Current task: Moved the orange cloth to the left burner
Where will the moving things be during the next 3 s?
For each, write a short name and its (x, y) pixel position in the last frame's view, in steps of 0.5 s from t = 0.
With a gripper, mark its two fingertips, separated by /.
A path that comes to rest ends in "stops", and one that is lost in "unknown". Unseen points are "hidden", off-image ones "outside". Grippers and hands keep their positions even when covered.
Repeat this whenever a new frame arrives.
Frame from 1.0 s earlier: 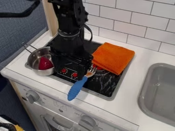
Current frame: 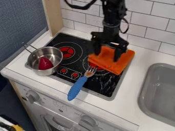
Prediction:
orange cloth: (112, 58) (112, 58) (112, 59) (83, 47) (62, 42) (60, 43) (59, 43)
black robot gripper: (97, 55)/(115, 62) (99, 56)/(117, 61) (100, 57)/(116, 62) (71, 48)/(87, 51) (51, 43)/(66, 46) (50, 42)/(64, 45) (48, 37)/(63, 42)

